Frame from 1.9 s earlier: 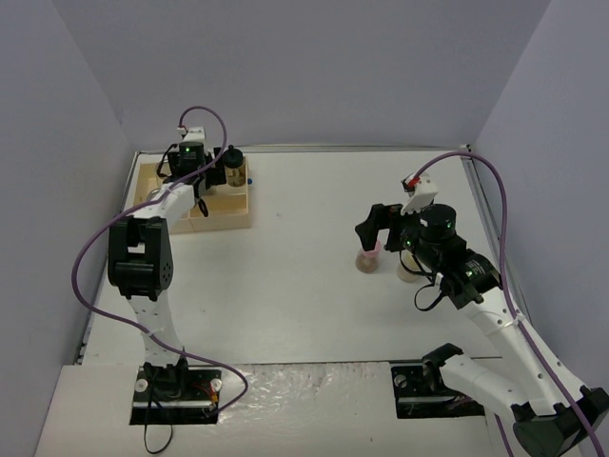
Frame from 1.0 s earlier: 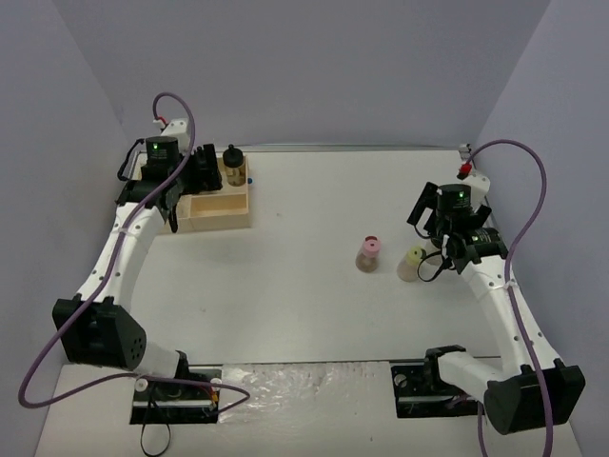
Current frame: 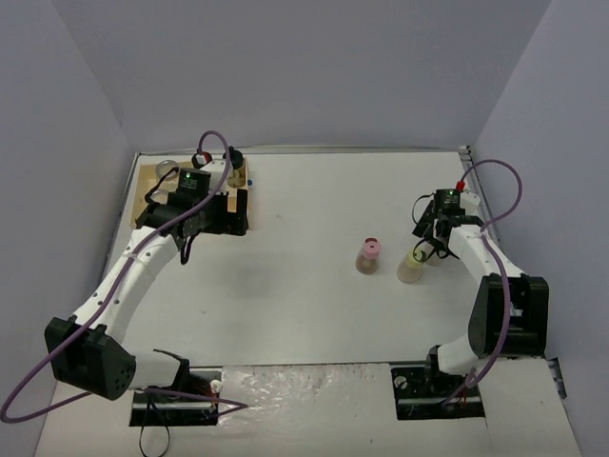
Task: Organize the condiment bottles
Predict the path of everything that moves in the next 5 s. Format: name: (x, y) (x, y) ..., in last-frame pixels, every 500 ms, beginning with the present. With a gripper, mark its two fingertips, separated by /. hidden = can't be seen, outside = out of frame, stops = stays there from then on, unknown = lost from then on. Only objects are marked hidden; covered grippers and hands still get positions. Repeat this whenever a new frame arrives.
black-capped shaker bottle: (436, 248) (430, 245) (345, 202) (286, 234) (286, 234) (286, 234) (286, 234) (285, 234) (276, 227) (244, 191) (231, 178)
robot's left gripper: (216, 221)/(248, 225) (218, 222)/(250, 226) (213, 227)/(245, 231) (200, 234)/(234, 236) (212, 233)/(244, 235) (238, 228)/(268, 234) (270, 223)/(299, 232) (280, 225)/(295, 230) (265, 197)/(283, 201) (217, 151)/(235, 150) (224, 168)/(241, 167)
robot's right gripper: (424, 234)/(448, 247) (418, 232)/(437, 239) (330, 200)/(348, 194) (278, 236)/(291, 223) (273, 242)/(294, 222) (315, 228)/(345, 209) (361, 217)/(397, 210) stops

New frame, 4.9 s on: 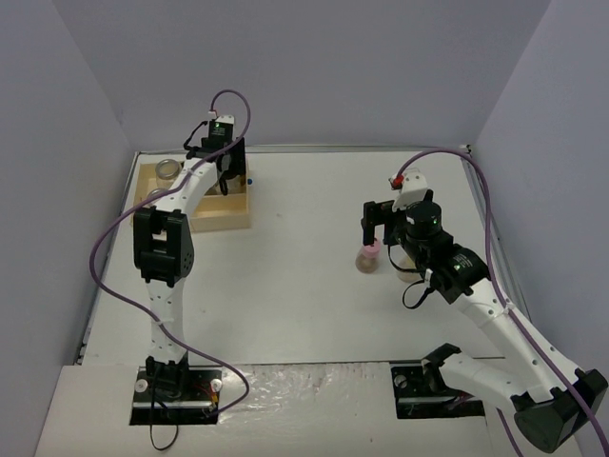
pink-capped spice bottle: (368, 255) (368, 255) (368, 255) (368, 255) (368, 255) (368, 255) (344, 247) (245, 195) (208, 196) (201, 202) (202, 204)
robot's left gripper: (224, 169)/(241, 168) (226, 175)/(243, 174) (224, 175)/(252, 173) (272, 180)/(302, 190) (340, 237)/(363, 257) (363, 243)/(383, 261) (351, 243)/(361, 251) (246, 185)/(260, 186) (197, 190)/(210, 188) (198, 196)/(210, 195) (200, 204)/(213, 202)
robot's right gripper: (363, 220)/(398, 212) (361, 221)/(397, 213) (360, 221)/(395, 214) (367, 216)/(403, 208) (385, 209)/(423, 199) (395, 216)/(433, 206) (396, 217)/(433, 208) (369, 215)/(405, 211) (365, 219)/(400, 218) (367, 226)/(402, 225) (376, 235)/(412, 238)

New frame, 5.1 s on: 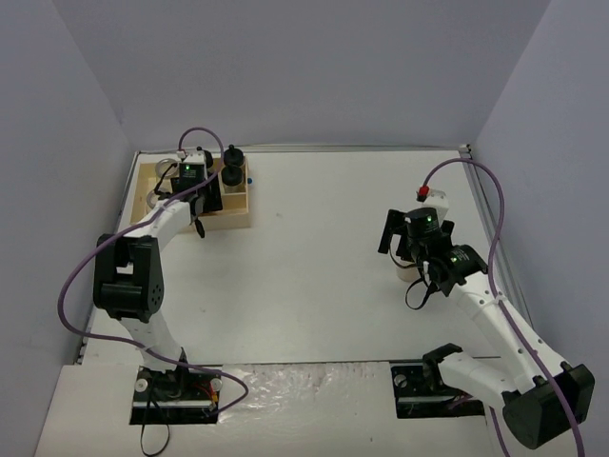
yellow-capped spice bottle: (411, 264) (411, 264) (411, 264) (374, 245) (315, 237) (290, 239) (290, 239) (290, 239) (285, 233) (250, 194) (236, 196)
robot's left gripper: (196, 206)/(216, 204) (188, 208)/(219, 204) (182, 209)/(215, 204) (189, 217)/(221, 214) (192, 226)/(225, 225) (218, 230)/(249, 234) (251, 226)/(280, 236) (280, 223)/(304, 238) (288, 230)/(298, 237) (236, 181)/(249, 182) (229, 192)/(242, 192)
robot's right gripper: (385, 241)/(419, 248) (402, 254)/(434, 266) (403, 257)/(422, 264) (359, 239)/(372, 239) (290, 236)/(302, 230) (278, 245)/(305, 230) (342, 230)/(376, 223) (375, 225)/(410, 226) stops

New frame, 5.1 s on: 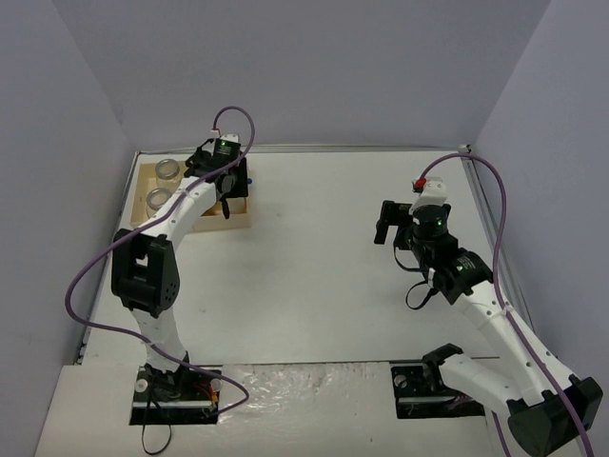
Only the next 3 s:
robot's left gripper: (229, 192)/(242, 192) (229, 202)/(243, 201) (221, 201)/(252, 198) (169, 222)/(207, 218) (144, 273)/(184, 266) (137, 284)/(176, 274) (137, 286)/(176, 275)
robot's right gripper: (378, 224)/(414, 225) (378, 223)/(414, 225) (380, 221)/(416, 222) (408, 213)/(447, 213) (422, 234)/(462, 234) (419, 246)/(459, 247) (419, 246)/(459, 247)

